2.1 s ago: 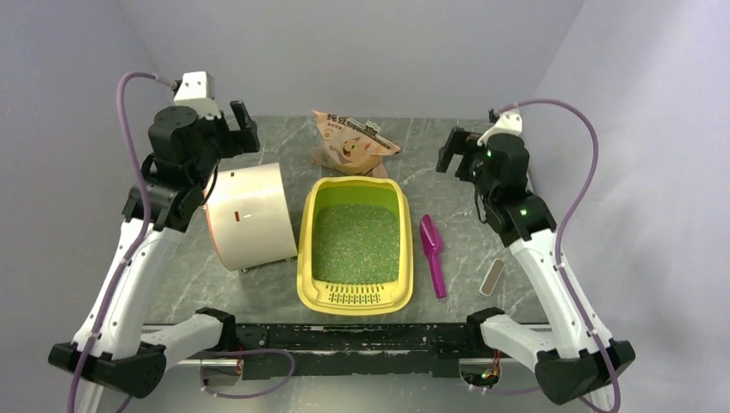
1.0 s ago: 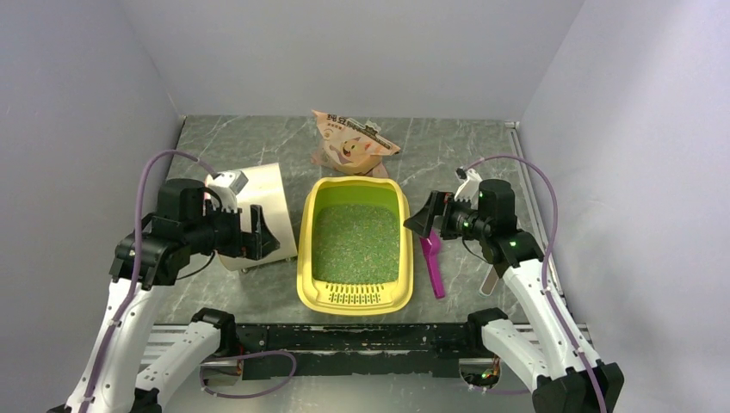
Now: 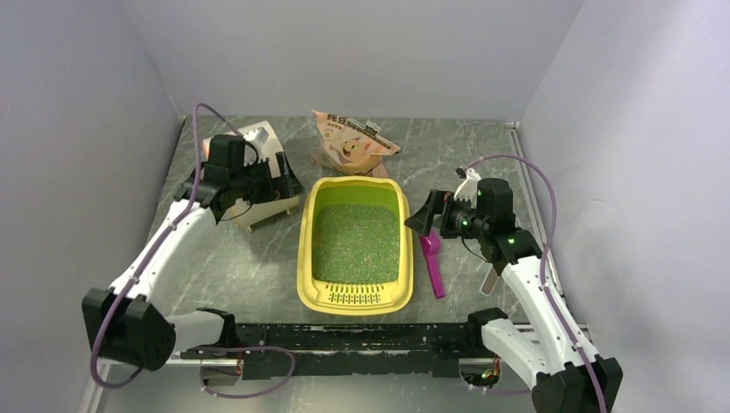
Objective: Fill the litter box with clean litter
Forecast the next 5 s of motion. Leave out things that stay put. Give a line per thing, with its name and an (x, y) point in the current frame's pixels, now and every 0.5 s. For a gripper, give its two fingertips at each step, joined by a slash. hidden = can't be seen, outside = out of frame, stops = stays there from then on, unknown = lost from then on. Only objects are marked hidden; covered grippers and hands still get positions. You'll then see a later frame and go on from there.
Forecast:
cream rounded drawer cabinet: (252, 175) (249, 162) (255, 154) (261, 148) (266, 143) (261, 127) (257, 114) stops
yellow litter box: (355, 245) (355, 245) (355, 245) (355, 245) (355, 245) (355, 245) (355, 245) (351, 245) (325, 245) (294, 246) (284, 246)
robot's left gripper: (275, 194)/(303, 189) (304, 152)/(329, 150) (244, 169)/(278, 165) (241, 196)/(276, 189) (260, 172)/(292, 164) (265, 152)/(295, 143) (261, 156)/(290, 145) (250, 167)/(280, 159) (234, 181)/(268, 175) (227, 182)/(262, 177) (251, 185)/(282, 184)
robot's right gripper: (406, 221)/(431, 222) (407, 222)/(432, 223) (404, 221)/(428, 223) (405, 220)/(429, 222) (409, 216)/(435, 217) (409, 220)/(435, 223) (403, 232)/(426, 237) (387, 236)/(410, 242) (353, 246)/(379, 248) (312, 244)/(339, 246) (341, 213)/(372, 211)

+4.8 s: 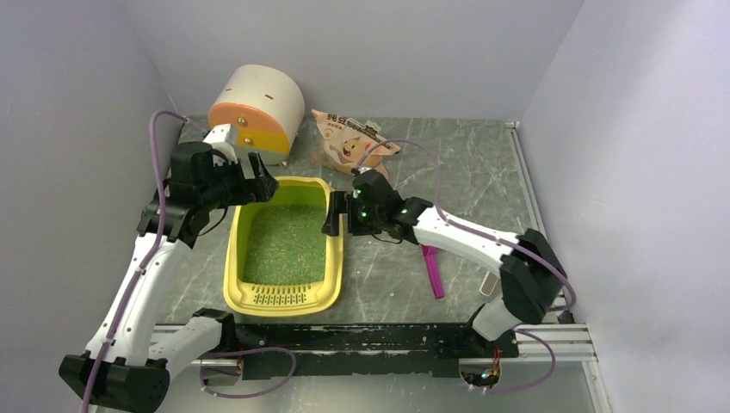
peach printed litter bag: (354, 146) (354, 146) (353, 146) (352, 147) (351, 147) (352, 149) (358, 165) (369, 188) (380, 212) stops
thin grey bag clip: (363, 127) (363, 127) (363, 127) (363, 127) (363, 127) (363, 130) (366, 151) (376, 176) (385, 202) (388, 200) (390, 198)
robot's left gripper: (244, 185)/(276, 182) (254, 183)/(285, 181) (255, 176)/(286, 176) (255, 169)/(286, 169) (255, 167)/(286, 166) (254, 168)/(286, 168) (259, 172)/(289, 174) (294, 174)/(320, 182) (341, 159)/(360, 185) (365, 158)/(371, 190) (365, 169)/(365, 196)
robot's right gripper: (324, 229)/(353, 228) (400, 155)/(430, 162) (379, 136)/(403, 132) (369, 142)/(385, 130) (371, 144)/(378, 136) (375, 147)/(376, 146) (380, 171)/(381, 169) (397, 207)/(399, 205) (400, 225)/(402, 223) (401, 223)/(404, 219) (400, 223)/(407, 214)

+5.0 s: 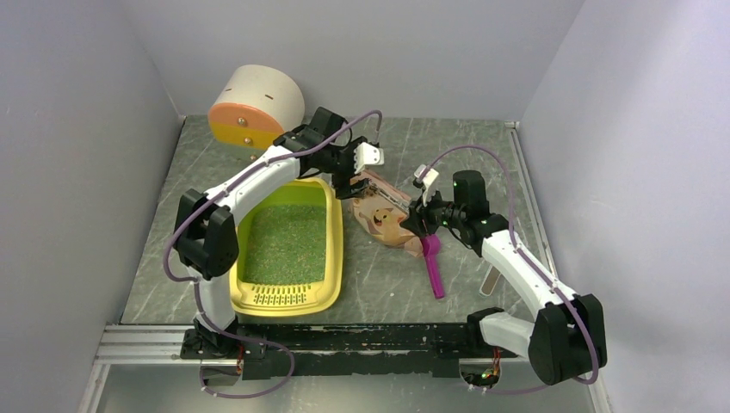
peach printed litter bag: (386, 214) (386, 218) (384, 221) (385, 233) (382, 234) (380, 235) (381, 235) stops
thin grey bag clip: (390, 197) (394, 199) (391, 205) (390, 214) (393, 218) (390, 218) (391, 218) (392, 218) (396, 216) (412, 197) (426, 185)
magenta plastic scoop: (432, 254) (432, 254) (432, 254) (439, 256) (447, 256) stops
robot's left gripper: (365, 170)/(365, 197) (374, 192)/(373, 199) (370, 203)/(370, 203) (369, 222)/(369, 222) (370, 222)/(372, 227) (366, 222)/(369, 230) (366, 222)/(368, 229) stops
robot's right gripper: (400, 223)/(407, 213) (402, 215)/(411, 205) (403, 211)/(416, 197) (397, 215)/(409, 198) (407, 223)/(416, 201) (406, 228)/(412, 209) (403, 225)/(406, 214) (403, 227)/(406, 214) (405, 220)/(406, 218) (412, 205)/(413, 202) (433, 183)/(435, 182)

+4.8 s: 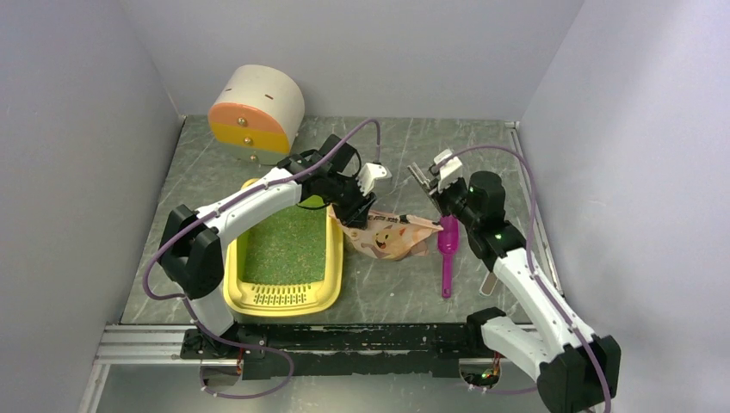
thin grey bag clip: (423, 184) (433, 187) (443, 190) (452, 193) stops
robot's left gripper: (364, 219)/(368, 228) (365, 209)/(372, 225) (366, 207)/(374, 226) (366, 207)/(374, 226) (366, 208)/(373, 226) (366, 203)/(374, 222) (343, 180)/(358, 200) (322, 161)/(343, 175) (330, 173)/(348, 184) (331, 173)/(349, 186) (306, 155)/(332, 168)
robot's right gripper: (430, 186)/(432, 185) (460, 175)/(462, 175) (461, 190)/(463, 190) (455, 185)/(465, 191) (456, 169)/(470, 176) (426, 175)/(433, 180) (386, 201)/(392, 204) (387, 204)/(391, 205) (386, 203)/(389, 203) (385, 176)/(399, 183) (373, 190)/(383, 202)

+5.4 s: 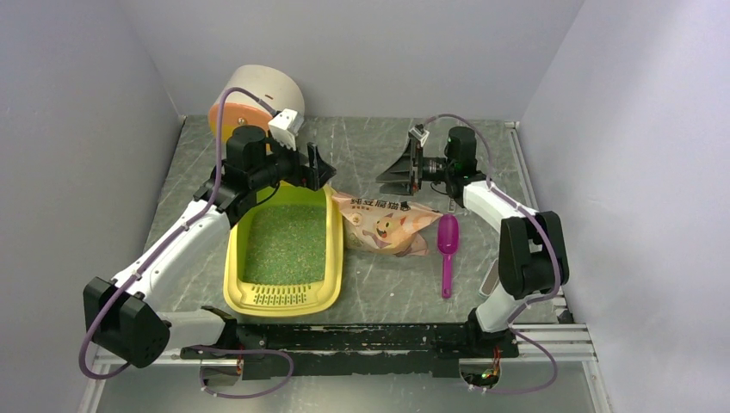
peach printed litter bag: (386, 225) (386, 225) (386, 225) (386, 225) (387, 227) (389, 233) (390, 237) stops
robot's left gripper: (309, 158)/(335, 170) (307, 158)/(334, 169) (308, 158)/(334, 170) (326, 171)/(346, 181) (368, 194)/(378, 209) (365, 220)/(366, 222) (364, 232)/(364, 233) (364, 232)/(365, 233) (365, 231)/(366, 233) (366, 240)/(366, 241) (366, 239)/(366, 240)
robot's right gripper: (376, 179)/(379, 189) (371, 189)/(385, 199) (364, 190)/(369, 201) (371, 183)/(382, 190) (425, 177)/(435, 192) (428, 173)/(438, 188) (377, 191)/(393, 201) (363, 210)/(373, 219) (363, 205)/(374, 212) (364, 218)/(378, 226) (359, 217)/(367, 224)

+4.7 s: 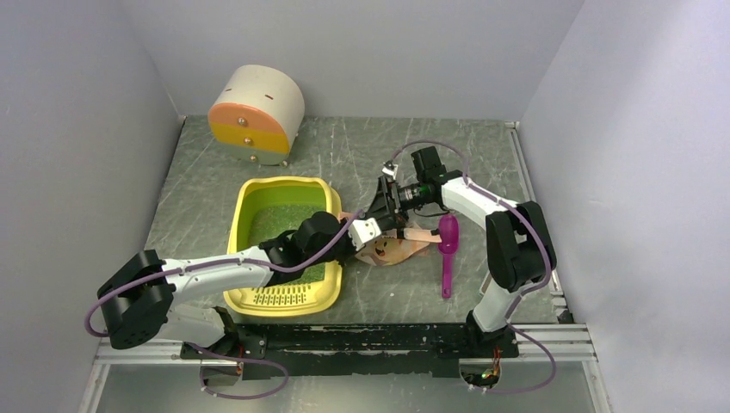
peach printed litter bag: (389, 240) (389, 240) (387, 242) (388, 239) (390, 225) (388, 220) stops
robot's left gripper: (366, 240)/(366, 241) (363, 241)/(364, 242) (364, 244)/(364, 245) (364, 243)/(364, 243) (360, 208)/(377, 230) (339, 192)/(360, 216) (335, 183)/(353, 207) (344, 183)/(357, 203) (352, 186)/(361, 202) (359, 192)/(360, 193) (358, 192)/(358, 193)
robot's right gripper: (361, 223)/(371, 230) (357, 207)/(370, 213) (350, 222)/(360, 222) (355, 223)/(355, 223) (362, 189)/(362, 189) (365, 185)/(365, 185) (367, 184)/(367, 184) (367, 185)/(367, 185) (366, 184)/(366, 184) (368, 180)/(378, 177) (372, 190)/(391, 179)

